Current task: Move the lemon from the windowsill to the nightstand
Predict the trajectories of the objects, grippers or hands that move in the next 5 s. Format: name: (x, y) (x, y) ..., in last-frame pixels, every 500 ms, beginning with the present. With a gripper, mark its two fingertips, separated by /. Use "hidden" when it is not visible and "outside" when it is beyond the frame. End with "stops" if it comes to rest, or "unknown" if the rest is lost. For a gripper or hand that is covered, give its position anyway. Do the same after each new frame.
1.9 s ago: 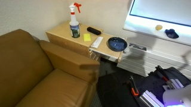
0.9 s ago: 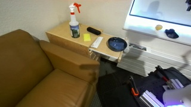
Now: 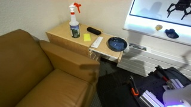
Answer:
yellow lemon: (159, 28) (159, 28) (159, 28) (159, 28) (159, 28) (159, 28) (159, 28) (158, 28) (159, 27) (163, 23) (169, 16)
gripper: (181, 20)/(169, 18) (182, 16)/(170, 14) (172, 24)/(164, 22) (169, 24)/(164, 21) (164, 25)/(162, 21) (160, 27)/(161, 23) (159, 30)/(162, 25) (159, 29)/(160, 25) (159, 28)/(160, 25) (165, 25)/(164, 22) (173, 16)/(170, 13)

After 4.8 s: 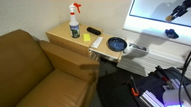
yellow lemon: (169, 19) (168, 12) (163, 13) (146, 6) (137, 3) (132, 1) (126, 2) (119, 7) (113, 12) (105, 20) (104, 21)
gripper: (172, 20)/(170, 17) (172, 13)/(168, 11) (166, 14)/(162, 12) (146, 7)/(141, 5) (152, 2)/(144, 0) (151, 1)/outside outside (116, 10)/(110, 9) (115, 11)/(109, 10) (108, 19)/(102, 18) (107, 20)/(101, 20)

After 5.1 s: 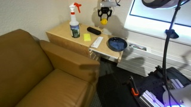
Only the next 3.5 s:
yellow lemon: (104, 21) (102, 26) (100, 27) (99, 27) (99, 28) (99, 29) (97, 29) (97, 29)
gripper: (107, 20)/(101, 21) (105, 26)/(100, 26) (103, 26)/(98, 25) (101, 26)/(96, 25) (102, 27)/(97, 26) (102, 27)/(97, 27) (100, 28)/(95, 27) (102, 27)/(95, 25)

